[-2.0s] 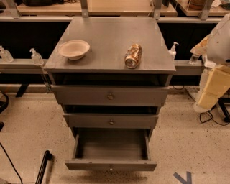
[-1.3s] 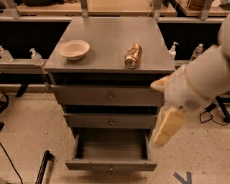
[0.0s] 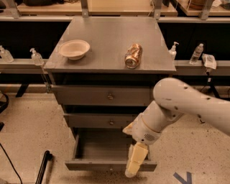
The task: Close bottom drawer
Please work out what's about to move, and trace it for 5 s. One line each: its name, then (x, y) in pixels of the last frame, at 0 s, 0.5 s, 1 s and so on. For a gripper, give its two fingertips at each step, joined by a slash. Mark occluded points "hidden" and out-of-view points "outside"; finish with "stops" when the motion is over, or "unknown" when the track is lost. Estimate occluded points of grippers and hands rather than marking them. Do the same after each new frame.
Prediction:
white gripper with yellow fingers: (123, 131)/(129, 175) (121, 139)/(127, 177) (120, 148)/(126, 179) (119, 153)/(125, 180) (119, 154)/(126, 178) (123, 168)/(128, 182) (124, 176)/(128, 183) (124, 180)/(128, 183) (124, 180)/(127, 183) (123, 182)/(125, 183) (119, 183)/(121, 183)

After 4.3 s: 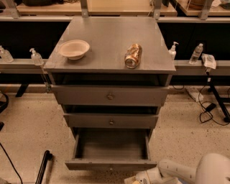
white gripper with yellow fingers: (125, 181)/(126, 183) (120, 183)/(122, 183) (119, 183)/(121, 183) (120, 183)/(121, 183) (120, 183)/(121, 183) (117, 183)/(118, 183) (114, 179)/(114, 181) (114, 179)/(114, 181) (115, 179)/(115, 181) (117, 178)/(117, 180) (120, 177)/(120, 179)

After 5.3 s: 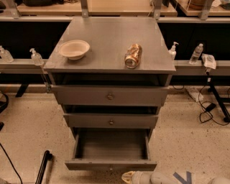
gray drawer with round knob: (111, 149) (111, 148) (111, 148) (111, 147) (111, 145) (111, 144) (111, 142) (111, 141) (111, 140) (111, 139) (111, 138)
white gripper with yellow fingers: (122, 176)/(122, 178) (122, 173)/(121, 175) (121, 169)/(121, 171) (121, 166)/(121, 168) (120, 164)/(120, 166) (120, 161)/(119, 163) (120, 158)/(120, 160) (120, 156)/(120, 158) (120, 153)/(119, 155) (119, 151)/(119, 152) (119, 149)/(118, 151)

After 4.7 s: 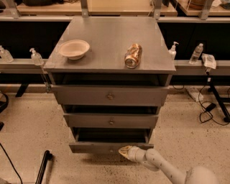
gray drawer with round knob: (111, 138) (111, 137) (111, 137) (111, 137) (111, 137) (111, 137) (111, 137) (112, 135) stops
white gripper with yellow fingers: (119, 150)/(119, 152) (119, 148)/(118, 150) (118, 147)/(118, 148) (119, 149)/(119, 151) (121, 158)/(121, 160) (122, 155)/(121, 157) (121, 150)/(121, 152) (122, 146)/(122, 148) (122, 145)/(122, 147) (122, 146)/(122, 148) (123, 152)/(122, 154)

